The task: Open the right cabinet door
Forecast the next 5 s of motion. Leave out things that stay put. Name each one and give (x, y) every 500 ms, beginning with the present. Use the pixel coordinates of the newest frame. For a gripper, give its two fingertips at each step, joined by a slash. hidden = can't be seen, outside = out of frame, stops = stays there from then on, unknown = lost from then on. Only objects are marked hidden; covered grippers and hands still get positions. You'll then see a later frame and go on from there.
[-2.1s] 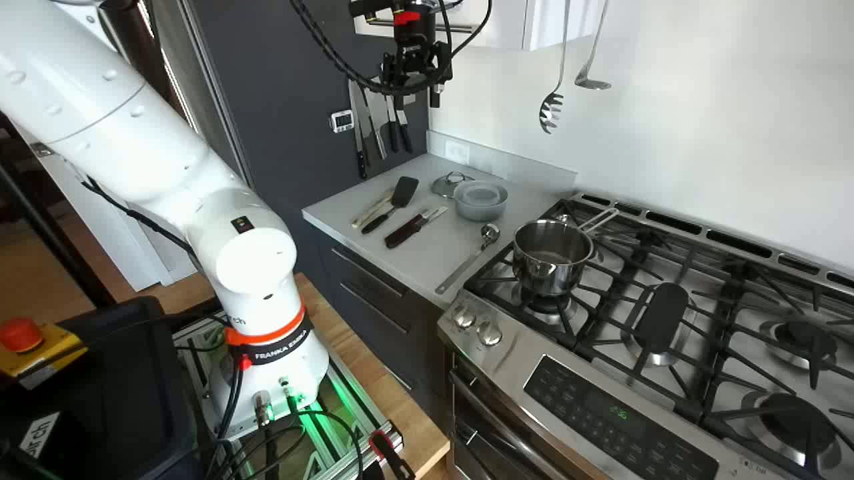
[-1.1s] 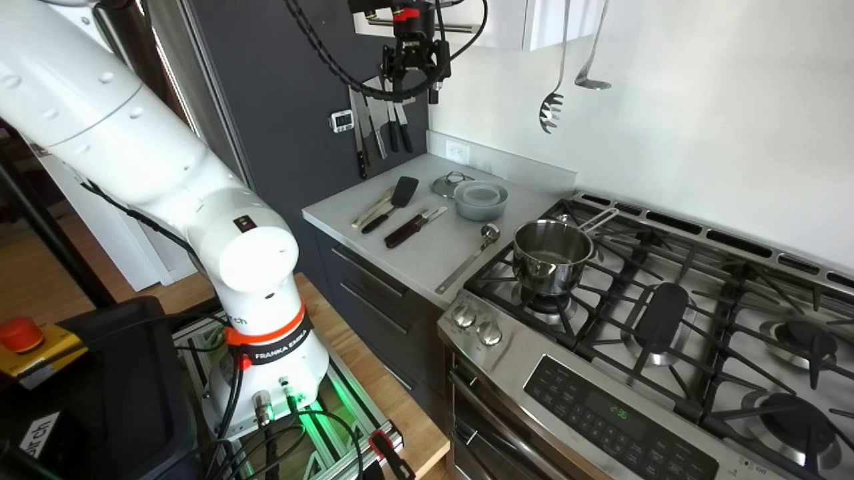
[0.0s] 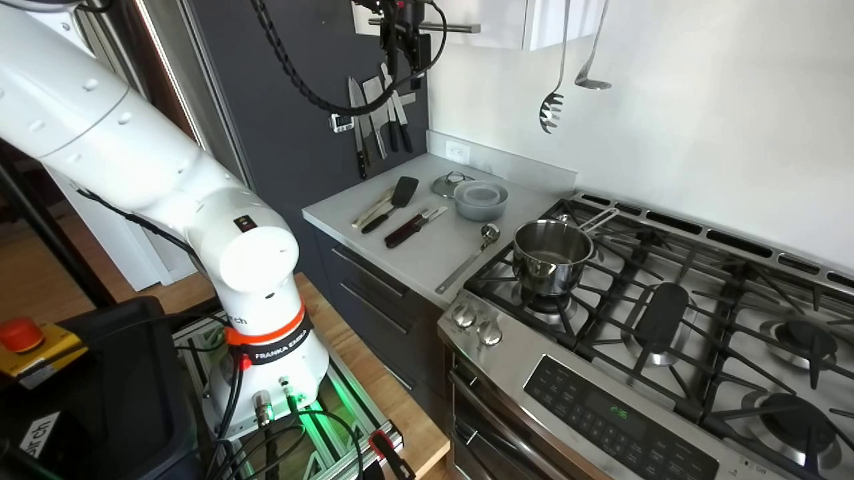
gripper: (416, 90)/(394, 77) (411, 68)/(403, 49) (423, 53)/(421, 28) (424, 51)/(423, 26) (424, 48)/(428, 20) (432, 49)/(437, 20) (435, 54)/(442, 25) (437, 59)/(445, 30) (436, 58)/(442, 32) (441, 62)/(440, 37) (439, 65)/(436, 40)

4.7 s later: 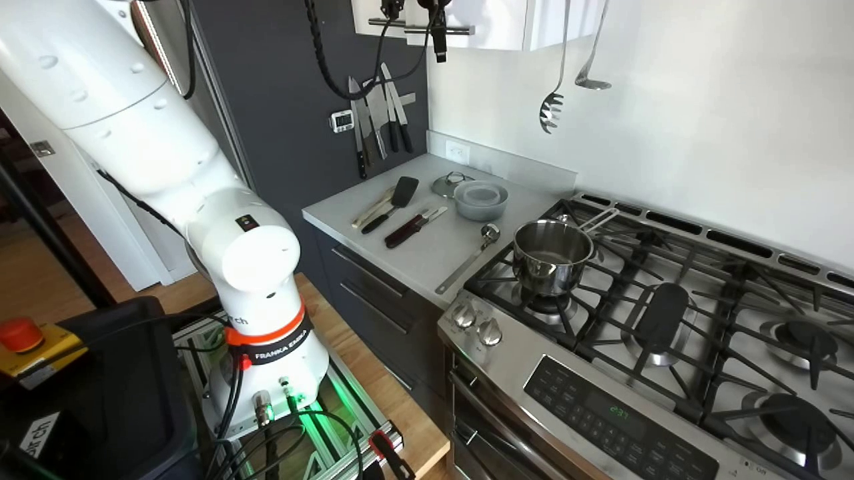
gripper: (442, 62)/(438, 38) (436, 68)/(435, 41) (432, 74)/(435, 45) (433, 80)/(438, 47) (447, 72)/(450, 36) (454, 68)/(456, 31) (450, 62)/(450, 24) (432, 52)/(432, 16) (432, 44)/(435, 12) (443, 51)/(447, 20) (439, 60)/(444, 32)

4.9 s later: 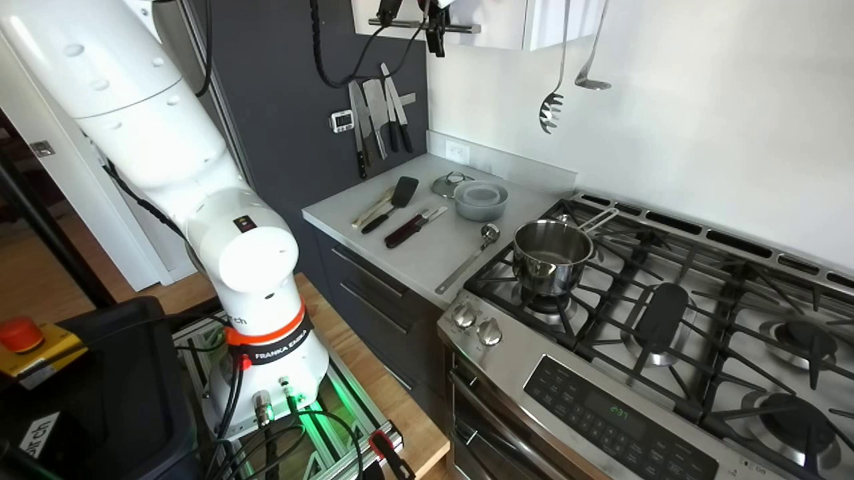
gripper: (441, 57)/(445, 28) (440, 59)/(445, 32) (442, 61)/(446, 35) (444, 62)/(443, 37) (442, 65)/(438, 40) (442, 70)/(436, 46) (451, 77)/(441, 51) (454, 77)/(443, 52) (455, 80)/(444, 52) (455, 80)/(444, 51) (460, 71)/(452, 39)

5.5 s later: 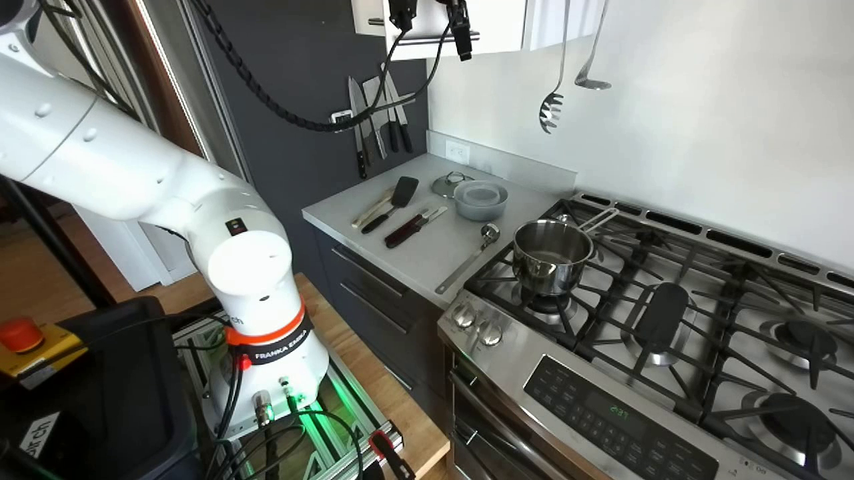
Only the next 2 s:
gripper: (466, 59)/(458, 25) (460, 48)/(444, 17) (453, 36)/(434, 7) (457, 30)/(431, 7) (447, 19)/(407, 8)

